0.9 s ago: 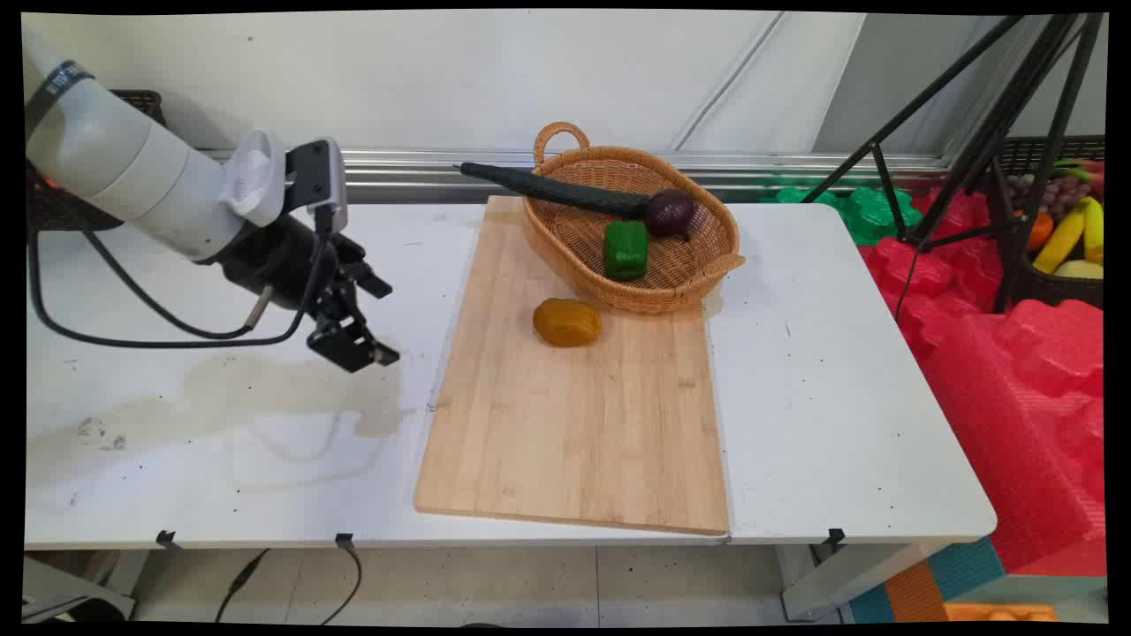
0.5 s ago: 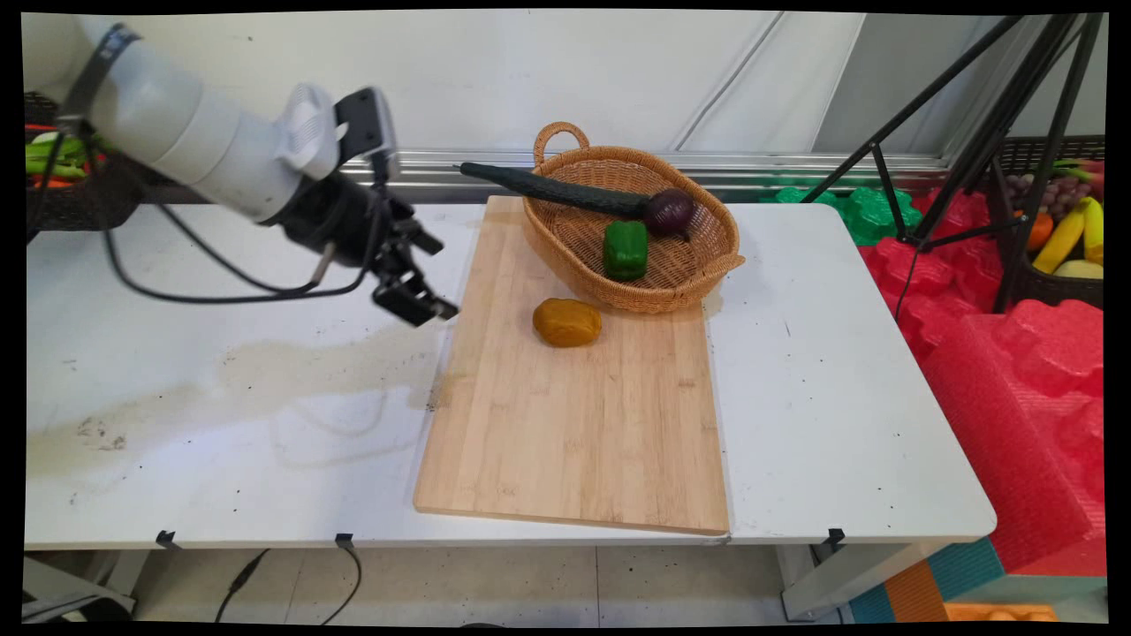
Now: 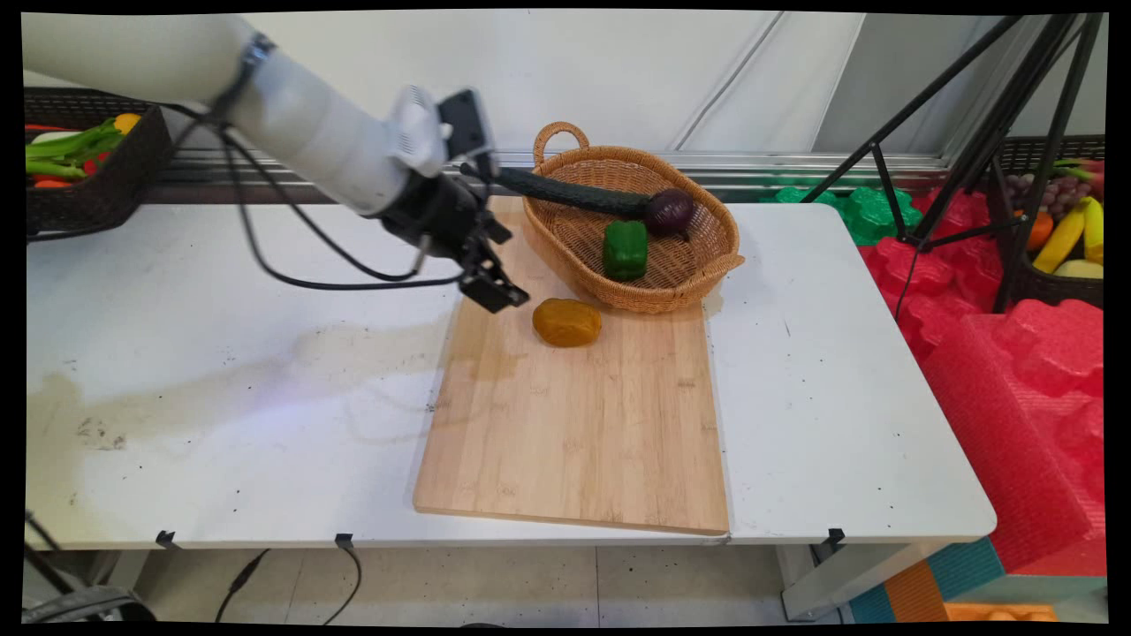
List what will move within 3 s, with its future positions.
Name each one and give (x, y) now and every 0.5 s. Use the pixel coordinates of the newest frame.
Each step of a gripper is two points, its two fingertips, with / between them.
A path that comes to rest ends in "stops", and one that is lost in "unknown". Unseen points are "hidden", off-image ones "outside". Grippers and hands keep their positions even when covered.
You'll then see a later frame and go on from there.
yellow-brown potato: (567, 322) (567, 322) (566, 321) (566, 320) (583, 281) (629, 212) (661, 189)
robot gripper: (525, 299)/(509, 235) (569, 323)/(555, 263) (574, 332)/(562, 279) (576, 339)/(565, 294) (594, 300)/(582, 261) (643, 230)/(625, 194) (682, 203)/(659, 171)

